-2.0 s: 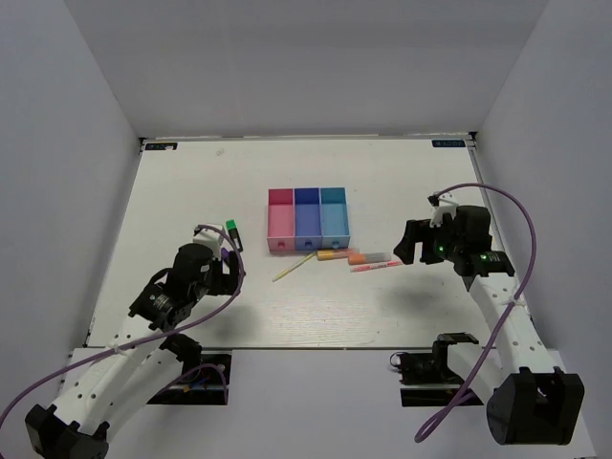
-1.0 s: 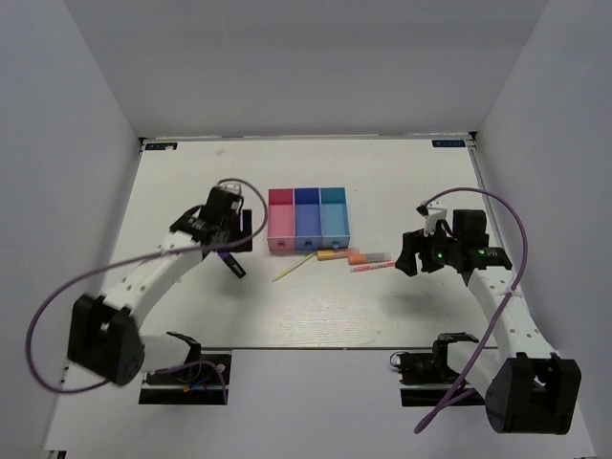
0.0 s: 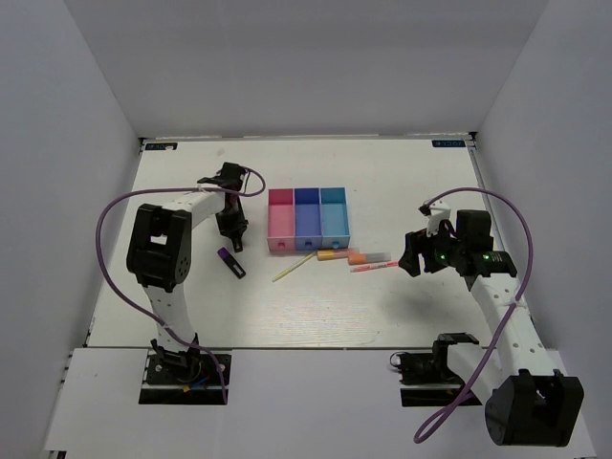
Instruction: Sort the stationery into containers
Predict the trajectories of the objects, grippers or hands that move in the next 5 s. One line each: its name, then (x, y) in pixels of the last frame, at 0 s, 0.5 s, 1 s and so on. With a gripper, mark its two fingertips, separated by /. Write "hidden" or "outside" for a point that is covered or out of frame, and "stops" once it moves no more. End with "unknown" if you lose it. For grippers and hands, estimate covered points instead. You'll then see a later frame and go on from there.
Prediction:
green-capped black highlighter: (235, 236) (258, 213) (278, 210) (284, 222) stops
purple-capped black highlighter: (231, 263) (231, 263) (231, 263) (231, 263) (231, 263) (231, 263) (233, 259) (250, 235) (278, 217) (288, 219) (289, 221)
robot's left gripper: (232, 236)/(239, 234) (242, 210)/(250, 208) (274, 206)/(283, 205) (277, 207)/(281, 207) (220, 250)/(235, 243) (225, 262)/(240, 254) (227, 264)/(234, 260) (251, 221)/(258, 217) (277, 205)/(287, 203) (277, 204)/(285, 203) (237, 249)/(266, 252)
robot's right gripper: (400, 262)/(421, 254) (405, 260)/(417, 255) (411, 258)/(411, 258) (409, 258)/(413, 257) (401, 262)/(421, 254) (401, 262)/(421, 254) (401, 262)/(421, 255) (401, 262)/(421, 255) (403, 262)/(419, 256) (405, 262)/(415, 257) (388, 271)/(391, 256)

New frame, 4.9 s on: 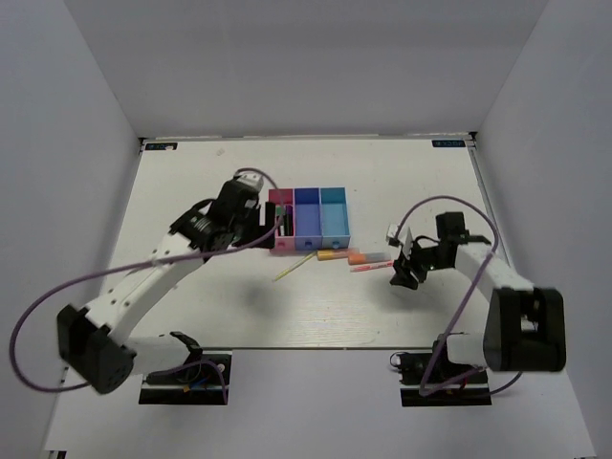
orange-capped grey highlighter: (369, 258) (369, 258) (369, 258) (369, 258) (366, 264) (335, 234) (307, 187) (308, 210) (305, 227) stops
thin pink pen: (378, 267) (378, 267) (378, 267) (378, 267) (385, 294) (395, 335) (400, 348) stops
robot's left gripper: (244, 236)/(273, 239) (221, 285)/(250, 289) stops
robot's right gripper: (390, 281)/(394, 266) (380, 254)/(380, 240) (378, 259)/(377, 244) (378, 259)/(377, 255) (387, 273)/(385, 267) (331, 235)/(333, 230) (309, 196)/(314, 196) (310, 215)/(318, 215) (320, 217)/(320, 217) (362, 270)/(365, 256) (356, 261)/(358, 244)

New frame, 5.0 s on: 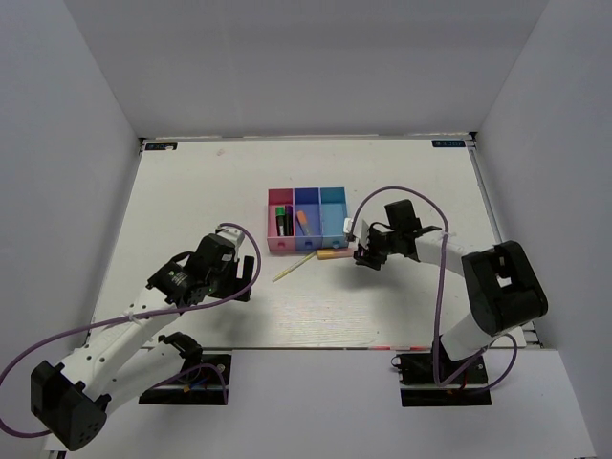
yellow-capped peach highlighter: (338, 253) (338, 254) (338, 258) (337, 256) (337, 256) (337, 256) (337, 259) (346, 269) (334, 253) (306, 207) (311, 206)
robot's right gripper: (356, 262)/(358, 245) (350, 256)/(349, 240) (354, 258)/(353, 255) (369, 268)/(369, 266) (361, 263)/(361, 250) (355, 262)/(354, 249) (349, 260)/(348, 255) (362, 273)/(361, 267) (349, 259)/(349, 253) (315, 215)/(318, 211) (315, 216)/(320, 214)

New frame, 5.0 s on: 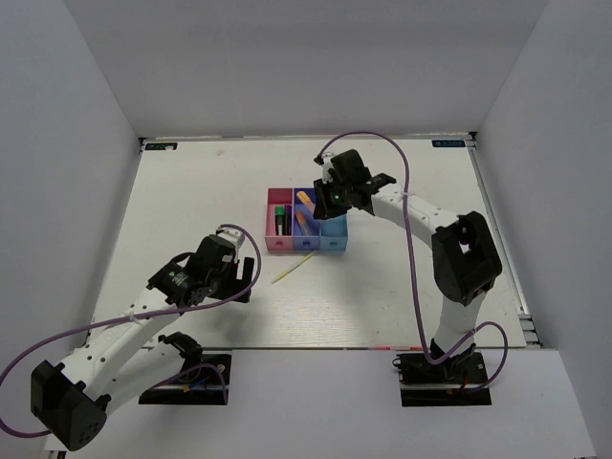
thin yellow pen: (293, 268) (293, 268) (293, 268) (293, 268) (293, 268) (295, 264) (305, 256) (326, 217) (330, 204) (332, 207) (337, 210)
robot's left gripper: (220, 286)/(249, 291) (220, 286)/(249, 291) (220, 286)/(249, 291) (248, 280)/(261, 284) (272, 269)/(288, 278) (286, 267)/(291, 270) (293, 273)/(293, 273) (331, 211)/(332, 211) (328, 211)/(328, 210) (321, 209)/(334, 206) (286, 225)/(312, 226)
robot's right gripper: (315, 216)/(320, 214) (311, 213)/(316, 212) (308, 215)/(319, 213) (333, 227)/(342, 219) (375, 276)/(377, 272) (377, 279)/(378, 275) (376, 290)/(383, 266) (379, 292)/(388, 269) (385, 282)/(399, 261) (387, 287)/(402, 265) (389, 306)/(388, 300)

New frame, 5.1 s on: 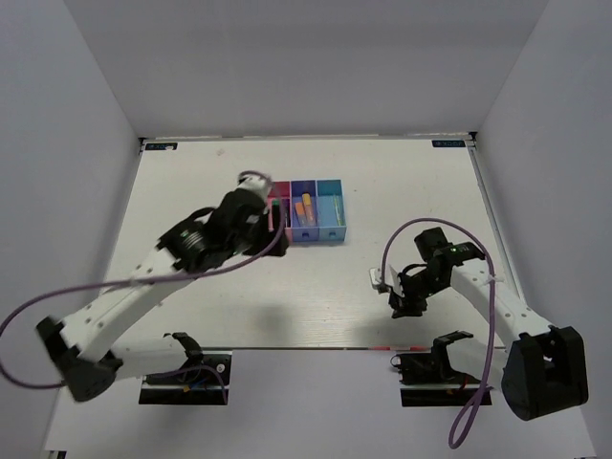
thin pink pen: (400, 348) (400, 348) (400, 348) (400, 348) (400, 348) (400, 348) (400, 347) (400, 336) (397, 315) (396, 305) (395, 304)
robot's left gripper: (262, 240)/(289, 242) (221, 288)/(248, 292) (225, 294)/(250, 297) (225, 295)/(250, 298) (223, 298)/(248, 302) (222, 299)/(247, 302) (222, 299)/(247, 302) (222, 299)/(247, 303) (222, 300)/(246, 303) stops
robot's right gripper: (392, 316)/(389, 304) (401, 337)/(395, 319) (391, 336)/(391, 336) (391, 353)/(391, 353) (387, 350)/(387, 350) (388, 352)/(388, 352) (388, 351)/(388, 351) (388, 346)/(388, 346) (383, 332)/(381, 325) (389, 311)/(386, 295) (389, 307)/(388, 300)

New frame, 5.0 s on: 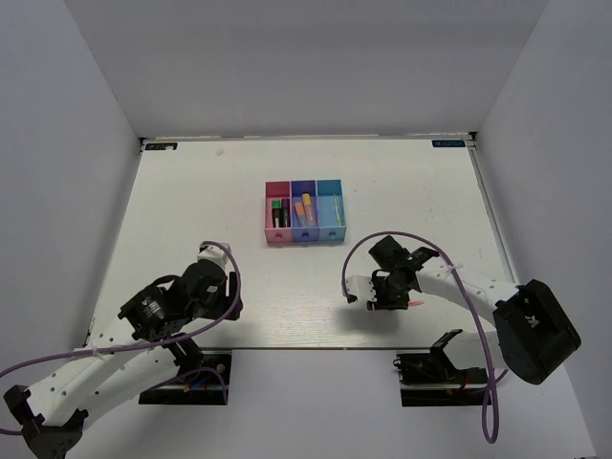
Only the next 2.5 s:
thin pink pen: (395, 304) (390, 304) (335, 235) (336, 195) (330, 193) (321, 211)
robot's left gripper: (217, 301)/(242, 305) (216, 301)/(241, 304) (218, 300)/(244, 303) (219, 300)/(245, 303) (220, 300)/(245, 302) (236, 294)/(236, 294)
robot's right gripper: (389, 307)/(388, 300) (381, 303)/(381, 303) (327, 228)/(327, 228) (335, 184)/(335, 184) (330, 184)/(333, 185) (338, 187)/(338, 187)

